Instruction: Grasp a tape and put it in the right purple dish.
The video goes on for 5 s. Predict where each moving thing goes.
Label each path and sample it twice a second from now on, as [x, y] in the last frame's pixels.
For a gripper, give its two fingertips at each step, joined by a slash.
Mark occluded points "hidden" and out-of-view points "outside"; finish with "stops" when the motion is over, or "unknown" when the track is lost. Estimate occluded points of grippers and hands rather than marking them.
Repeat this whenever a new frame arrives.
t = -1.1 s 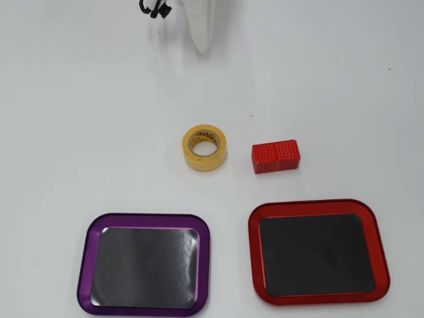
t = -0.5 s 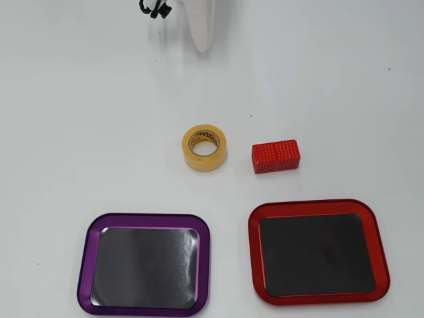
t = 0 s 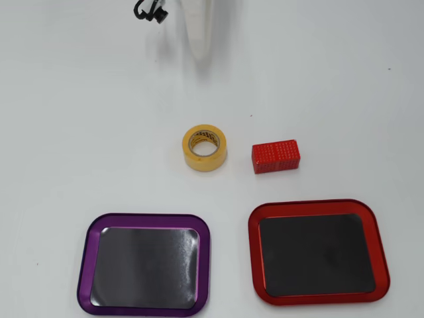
yellow tape roll: [205, 148] [205, 148] [205, 148] [205, 149] [205, 154] [205, 157] [208, 155] [214, 144] [220, 127] [179, 165] [137, 219]
white robot gripper: [199, 60]/[205, 56] [193, 76]/[198, 74] [191, 118]/[195, 113] [191, 134]/[195, 130] [195, 142]/[198, 138] [193, 145]/[197, 141] [210, 145]/[211, 140] [221, 138]/[220, 133] [221, 126]/[221, 122] [180, 164]/[182, 158] [138, 208]/[143, 199]

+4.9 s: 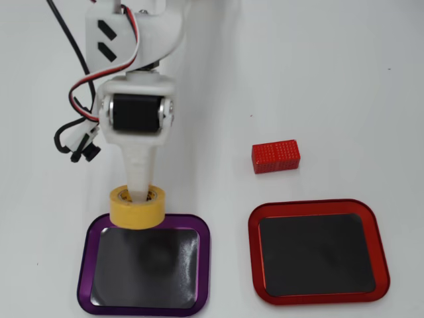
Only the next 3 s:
yellow tape roll: [137, 207] [134, 267] [134, 280] stops
white robot gripper: [139, 204]/[143, 196] [136, 224]/[142, 208] [126, 169]/[138, 149] outside outside [181, 28]/[188, 20] [184, 50]/[191, 44]

